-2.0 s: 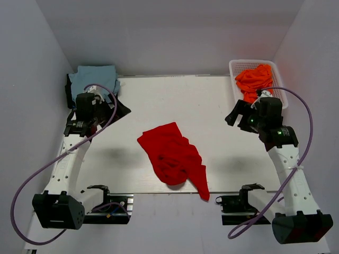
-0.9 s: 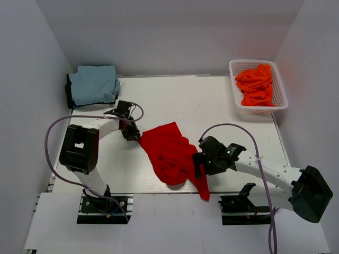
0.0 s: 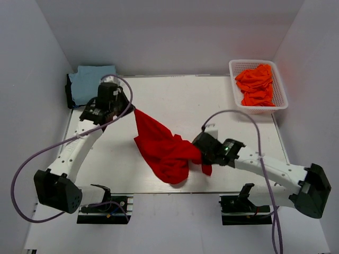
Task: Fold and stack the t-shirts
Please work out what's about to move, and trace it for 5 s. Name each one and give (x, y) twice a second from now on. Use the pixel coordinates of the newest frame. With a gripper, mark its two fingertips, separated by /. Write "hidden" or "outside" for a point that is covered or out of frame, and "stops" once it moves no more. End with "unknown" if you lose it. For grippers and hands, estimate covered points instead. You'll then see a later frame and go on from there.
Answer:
red t-shirt: (169, 150) (173, 102) (177, 97) (174, 137) (176, 144) (180, 133) (180, 133) (180, 133) (179, 133) (174, 134) (174, 134)
robot's left gripper: (134, 107)/(134, 107) (88, 50)/(88, 50) (38, 59)/(38, 59) (34, 54)/(34, 54) (111, 79)/(111, 79) (126, 88)/(126, 88) (126, 82)/(139, 75) (128, 114)/(142, 107) (123, 142)/(137, 134) (115, 151)/(128, 141) (106, 170)/(117, 157)
robot's right gripper: (205, 159)/(205, 159) (261, 84)/(261, 84) (333, 53)/(333, 53) (317, 34)/(317, 34) (224, 63)/(224, 63) (211, 77)/(212, 77) (198, 72)/(213, 70) (199, 119)/(215, 119) (207, 150)/(222, 152) (202, 148)/(217, 149) (208, 161)/(224, 165)

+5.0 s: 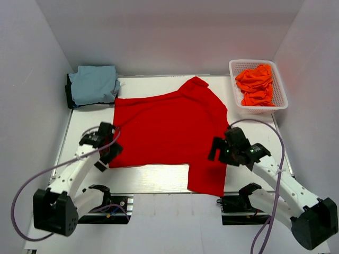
red t-shirt: (174, 134) (174, 134) (174, 134) (174, 134) (174, 130) (174, 124) (173, 118) (174, 115) (174, 115) (174, 119) (172, 142)
robot's left gripper: (106, 167)/(118, 154) (112, 172)/(117, 164) (109, 170)/(113, 161) (111, 166)/(111, 166) (113, 159)/(113, 159) (115, 140)/(115, 140) (113, 126)/(113, 126) (111, 122)/(119, 110) (120, 131)/(131, 120) (120, 136)/(131, 125) (110, 167)/(123, 154)
robot's right gripper: (208, 158)/(224, 162) (205, 185)/(222, 187) (203, 190)/(220, 192) (206, 192)/(217, 192) (205, 172)/(205, 172) (208, 133)/(208, 133) (213, 112)/(213, 112) (205, 97)/(220, 98) (201, 122)/(215, 122) (207, 132)/(220, 136) (211, 154)/(225, 159)

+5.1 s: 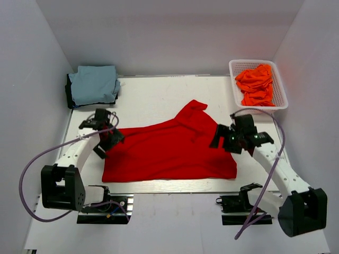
red t-shirt: (172, 148) (172, 148) (172, 148) (172, 148) (172, 148) (172, 148) (172, 147) (171, 155) (171, 157) (171, 157) (169, 152)
robot's left gripper: (109, 156)/(121, 143) (105, 146)/(116, 135) (107, 139)/(112, 132) (108, 135)/(108, 135) (108, 127)/(108, 127) (108, 127)/(108, 127) (109, 123)/(109, 123) (106, 142)/(106, 142) (99, 160)/(108, 145) (116, 150)/(126, 137) (119, 164)/(131, 152)
robot's right gripper: (210, 146)/(225, 150) (204, 109)/(219, 112) (202, 109)/(217, 112) (203, 107)/(218, 110) (198, 104)/(210, 107) (201, 102)/(201, 102) (212, 100)/(212, 100) (222, 144)/(222, 144) (214, 165)/(230, 169) (203, 149)/(217, 153) (195, 132)/(209, 136)

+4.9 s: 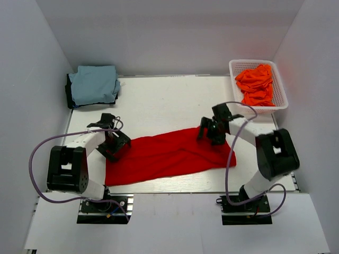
red t-shirt: (171, 155) (162, 142) (160, 141) (160, 141) (163, 137) (172, 125) (175, 122) (174, 122) (173, 126) (173, 119) (173, 115)
robot's left gripper: (118, 160)/(129, 147) (133, 177)/(148, 168) (152, 177)/(169, 172) (134, 155)/(152, 150) (128, 163)/(146, 157) (137, 171)/(154, 167) (144, 167)/(156, 165) (154, 165)/(154, 165) (153, 176)/(153, 176) (159, 141)/(159, 141) (155, 117)/(155, 117)
robot's right gripper: (197, 139)/(211, 144) (171, 97)/(183, 100) (162, 98)/(173, 99) (164, 112)/(177, 111) (168, 119)/(181, 120) (174, 107)/(186, 106) (188, 161)/(202, 161) (193, 166)/(193, 166) (191, 175)/(191, 175) (186, 142)/(186, 142) (189, 115)/(189, 115)

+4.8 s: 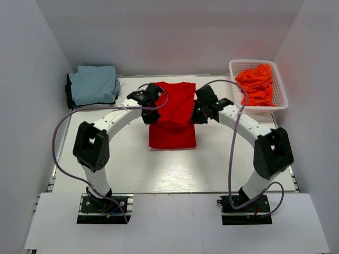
red t-shirt: (173, 115) (172, 113) (172, 113) (172, 113) (172, 114) (171, 128) (168, 133) (168, 129) (168, 126) stops
robot's left gripper: (155, 123)/(155, 123) (155, 116)/(155, 116) (148, 100)/(162, 95) (143, 141)/(157, 137) (154, 142)/(154, 142) (151, 157)/(151, 157) (146, 137)/(146, 137) (148, 114)/(148, 114) (148, 108)/(155, 103) (141, 111)/(156, 107) (141, 121)/(154, 121)
robot's right gripper: (190, 122)/(190, 122) (189, 113)/(189, 113) (189, 96)/(198, 101) (188, 137)/(200, 142) (192, 141)/(192, 141) (196, 163)/(196, 163) (190, 132)/(190, 132) (190, 112)/(190, 112) (191, 110)/(192, 111) (188, 97)/(200, 104) (194, 116)/(206, 121)

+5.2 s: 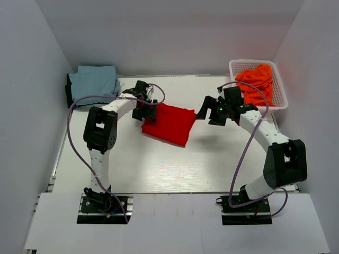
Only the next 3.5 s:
red t-shirt: (168, 124) (171, 124) (154, 105) (120, 80) (104, 76) (98, 80) (98, 82) (97, 84)
robot's left gripper: (142, 120)/(155, 121) (155, 119)/(155, 119) (142, 94)/(142, 94) (108, 63)/(109, 63) (92, 67)/(92, 67) (75, 78)/(80, 77) (61, 70)/(78, 65) (89, 75)/(105, 69)
robot's right gripper: (196, 118)/(208, 122) (197, 123)/(210, 128) (199, 124)/(212, 127) (201, 119)/(215, 123) (200, 117)/(214, 120) (197, 118)/(211, 122) (197, 117)/(211, 121) (203, 122)/(216, 125)

